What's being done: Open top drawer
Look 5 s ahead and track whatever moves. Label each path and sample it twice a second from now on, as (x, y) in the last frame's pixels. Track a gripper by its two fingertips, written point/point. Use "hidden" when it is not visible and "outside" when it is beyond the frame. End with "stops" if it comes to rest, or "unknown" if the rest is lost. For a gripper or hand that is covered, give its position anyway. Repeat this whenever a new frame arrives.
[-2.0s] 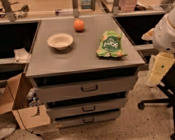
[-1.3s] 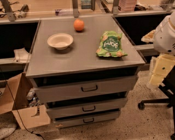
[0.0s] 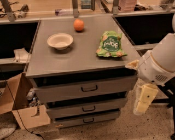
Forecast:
robot gripper: (126, 66)/(138, 113) (124, 71)/(131, 117) (122, 73)/(128, 117) (120, 74)/(125, 117) (114, 75)/(119, 115) (113, 75)/(117, 114) (109, 75)/(112, 111) (105, 74)/(108, 108) (103, 75)/(106, 107) (104, 77)/(107, 111) (106, 80)/(109, 114)

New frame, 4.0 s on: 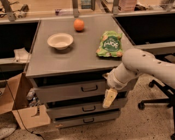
gray top drawer: (86, 86) (87, 86) (87, 88) (87, 89) (87, 90) (88, 92) (88, 94) (88, 94) (88, 96) (89, 98) (89, 98)
robot gripper: (103, 75)/(106, 107) (104, 77)/(107, 111) (106, 80)/(109, 114) (106, 82)/(107, 108) (105, 85)/(106, 104) (105, 88)/(106, 102) (104, 92)/(106, 100) (104, 93)/(106, 100) (105, 95)/(106, 102) (107, 100)/(108, 104) (109, 97)/(110, 109)

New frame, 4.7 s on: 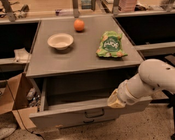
robot gripper: (108, 101)/(109, 104) (109, 95)/(110, 112) (110, 89)/(112, 119) (111, 84)/(113, 123) (113, 86)/(115, 125) (119, 91)/(121, 131) (126, 96)/(129, 137) (120, 91)/(123, 129) (118, 90)/(121, 126) (118, 94)/(121, 130) (122, 97)/(127, 136)

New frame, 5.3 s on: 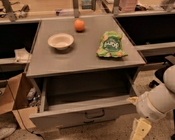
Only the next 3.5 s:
gray top drawer: (89, 99) (89, 99) (89, 99) (89, 99) (89, 99) (89, 100) (90, 103) (91, 106)
robot gripper: (127, 99)/(134, 139) (125, 97)/(131, 138) (123, 94)/(129, 135) (121, 96)/(127, 137) (120, 97)/(125, 139) (120, 99)/(126, 139) (123, 104)/(132, 139) (126, 108)/(138, 139)

